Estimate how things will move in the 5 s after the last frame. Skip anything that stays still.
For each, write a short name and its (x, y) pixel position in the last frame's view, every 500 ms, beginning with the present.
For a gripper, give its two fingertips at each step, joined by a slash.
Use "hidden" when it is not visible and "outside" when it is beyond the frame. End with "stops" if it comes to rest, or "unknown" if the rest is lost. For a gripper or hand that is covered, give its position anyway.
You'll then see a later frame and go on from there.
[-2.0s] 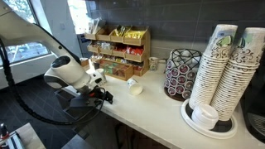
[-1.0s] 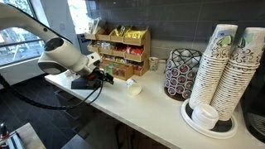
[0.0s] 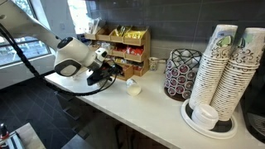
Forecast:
gripper: (123, 75)/(112, 80) (125, 72)/(114, 79) (133, 71)/(122, 80) (122, 65)/(112, 72) (123, 66)/(113, 73) (130, 70)/(120, 76) (135, 75)/(125, 81) (139, 78)/(128, 84) (140, 82)/(129, 87) (140, 83)/(131, 87) (140, 84)/(133, 87)

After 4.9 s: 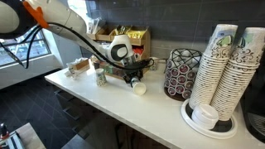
patterned paper cup: (138, 87) (134, 85) (125, 81) (117, 76) (109, 72) (105, 70) (103, 66) (94, 59) (92, 59) (96, 65) (99, 71)
gripper: (140, 84)/(133, 87) (136, 82)/(129, 85) (125, 76)/(119, 80) (118, 70)/(111, 74) (109, 67)/(103, 71) (104, 63)/(97, 67) (103, 61)/(97, 65) (92, 52)/(85, 56) (89, 49)/(82, 53) (95, 53)/(88, 56) (97, 55)/(90, 58)

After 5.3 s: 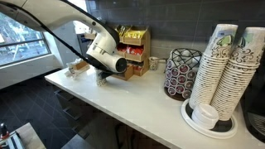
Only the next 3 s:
gripper: (98, 57)/(91, 59) (99, 59)/(92, 61) (101, 59)/(92, 63) (106, 59)/(95, 63) (115, 56)/(103, 60) (113, 56)/(100, 60) (103, 57)/(88, 59)

